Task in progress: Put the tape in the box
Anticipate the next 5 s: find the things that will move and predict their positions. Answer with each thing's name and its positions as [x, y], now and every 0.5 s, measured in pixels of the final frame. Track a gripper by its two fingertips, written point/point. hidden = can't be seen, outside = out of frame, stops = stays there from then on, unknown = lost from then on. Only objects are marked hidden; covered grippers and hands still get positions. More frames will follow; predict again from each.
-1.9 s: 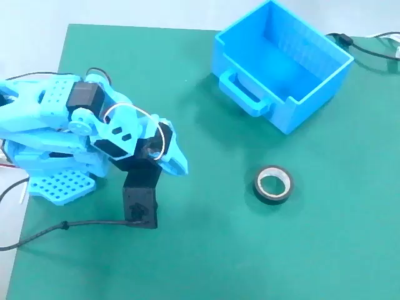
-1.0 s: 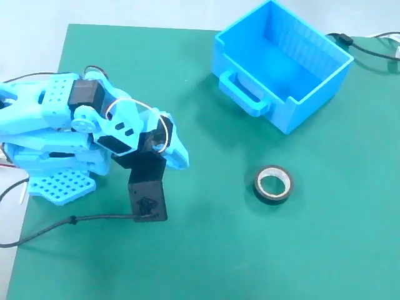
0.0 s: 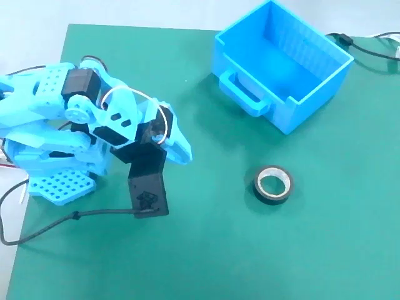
black tape roll: [273, 185] [273, 185] [273, 185] [273, 185] [273, 185] [273, 185] [271, 186] [263, 185] [258, 185] [256, 184] [285, 157]
gripper: [188, 161]/[188, 161] [209, 154]/[209, 154] [234, 166]/[239, 166] [250, 169]/[268, 169] [249, 177]/[268, 179] [242, 183]/[261, 185] [237, 183]/[256, 186] [237, 186]/[254, 188] [235, 186]/[237, 186] [231, 185]/[233, 185] [262, 160]/[264, 160]

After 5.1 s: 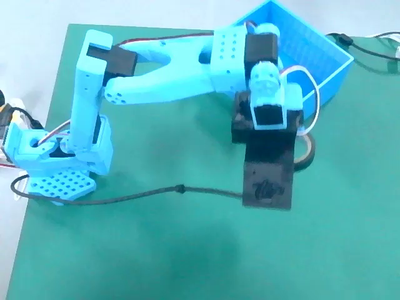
black tape roll: [292, 150] [293, 107] [294, 64] [295, 21] [290, 25] [286, 28] [287, 35] [284, 54] [281, 69] hidden hidden
gripper: [269, 152]/[271, 152] [266, 88]/[268, 88] [274, 41]/[275, 40] [280, 34]/[281, 33] [278, 38]/[279, 37] [276, 43]/[278, 42] [278, 44]/[279, 43] [278, 44]/[288, 36] [279, 47]/[290, 38] [286, 48]/[299, 38] [272, 39]/[290, 26]

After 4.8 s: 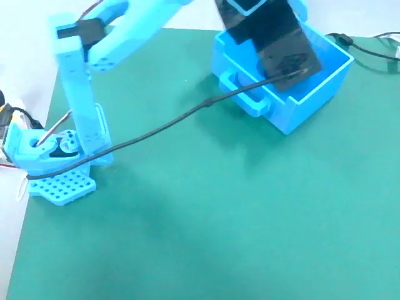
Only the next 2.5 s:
gripper: [285, 36]/[301, 23] [237, 52]/[256, 38] [186, 57]/[202, 43] [177, 90]/[190, 78] [193, 150]/[208, 144] [192, 175]/[203, 172]

